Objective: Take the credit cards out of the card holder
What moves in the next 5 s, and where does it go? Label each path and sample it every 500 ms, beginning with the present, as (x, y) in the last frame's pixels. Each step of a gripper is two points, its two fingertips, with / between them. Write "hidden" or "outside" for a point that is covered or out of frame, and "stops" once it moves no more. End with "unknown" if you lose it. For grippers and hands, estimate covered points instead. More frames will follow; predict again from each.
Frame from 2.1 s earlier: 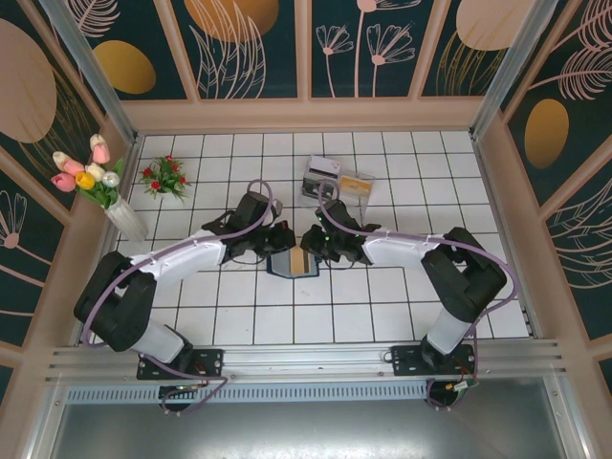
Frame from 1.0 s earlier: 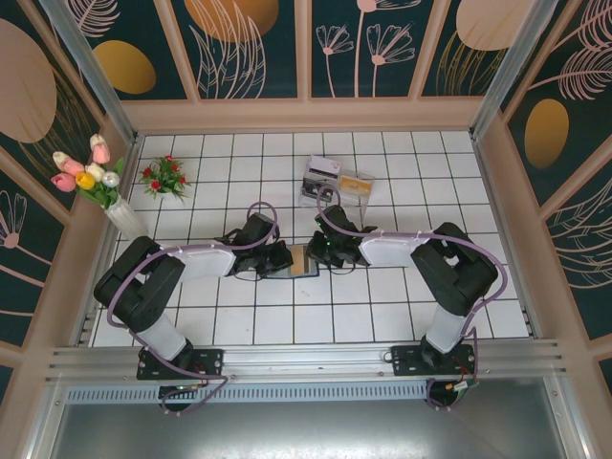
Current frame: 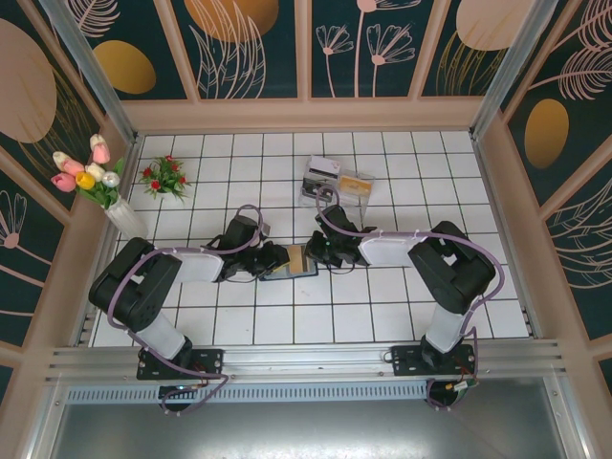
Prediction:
gold credit card with black stripe: (298, 258) (298, 258) (296, 258) (292, 259) (291, 259) (291, 259) (288, 259) (276, 257) (272, 237) (282, 205) (298, 196)
robot's left gripper: (288, 261)/(292, 258) (290, 262)/(293, 259) (290, 261)/(290, 260) (283, 260)/(284, 260) (283, 260)/(283, 260) (284, 260)/(287, 258) (285, 261)/(287, 259) (282, 257)/(283, 257) (264, 239)/(264, 238) (287, 199)/(288, 198) (295, 191)/(296, 191)
robot's right gripper: (306, 248)/(309, 249) (306, 248)/(309, 249) (305, 248)/(308, 249) (305, 248)/(308, 249) (299, 243)/(303, 244) (296, 253)/(299, 253) (295, 253)/(298, 253) (295, 252)/(299, 253) (297, 230)/(306, 233) (302, 190)/(310, 193) (305, 183)/(306, 184)

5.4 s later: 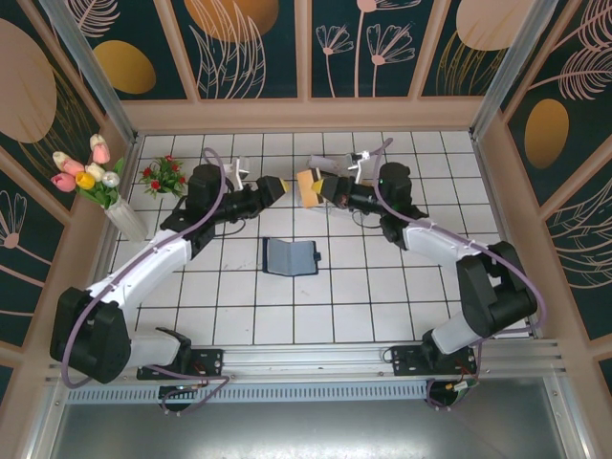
gold credit card with black stripe: (310, 188) (330, 170) (347, 168) (354, 181) (355, 180) (356, 183) (355, 185) (355, 186) hidden (355, 186) (355, 186)
robot's left gripper: (275, 196)/(286, 185) (235, 216)/(258, 203) (230, 219)/(255, 208) (230, 222)/(255, 211) (230, 223)/(255, 212) (231, 224)/(256, 213) (232, 224)/(257, 213) (232, 224)/(257, 214) (242, 240)/(259, 231) (265, 256)/(276, 249) (271, 257)/(273, 256)
robot's right gripper: (315, 182)/(315, 182) (340, 156)/(341, 156) (347, 171)/(347, 171) (355, 170)/(356, 170) (356, 175)/(356, 175) (357, 176)/(357, 175) (356, 177)/(358, 172) (354, 171)/(356, 166) (335, 168)/(339, 165) (310, 224)/(318, 223) (302, 247)/(310, 248)

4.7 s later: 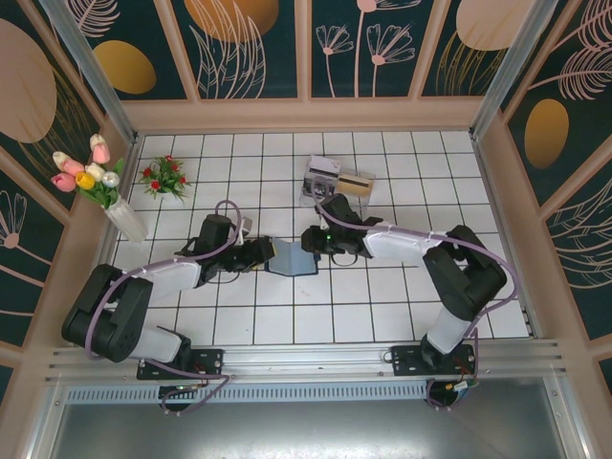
robot's left gripper: (269, 256)/(277, 251) (271, 257)/(272, 257) (260, 255)/(271, 249) (261, 246)/(269, 242) (267, 254)/(273, 250) (271, 256)/(274, 254) (283, 254)/(283, 254) (280, 255)/(281, 255) (275, 255)/(276, 254) (246, 237)/(265, 231) (179, 208)/(214, 197)
robot's right gripper: (302, 239)/(310, 239) (301, 247)/(309, 248) (299, 247)/(307, 247) (299, 247)/(307, 247) (299, 246)/(306, 247) (298, 246)/(306, 247) (297, 247)/(304, 247) (293, 251)/(296, 251) (286, 249)/(288, 249) (294, 220)/(308, 220) (388, 170)/(422, 179)

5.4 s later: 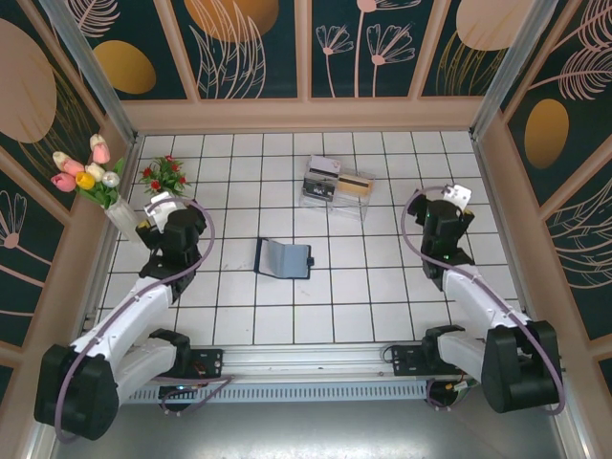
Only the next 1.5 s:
robot's left gripper: (150, 219)/(184, 202) (141, 233)/(174, 216) (161, 216)/(195, 208) (161, 211)/(196, 203)
robot's right gripper: (427, 190)/(461, 203) (426, 211)/(461, 219) (413, 208)/(447, 210) (413, 205)/(446, 207)

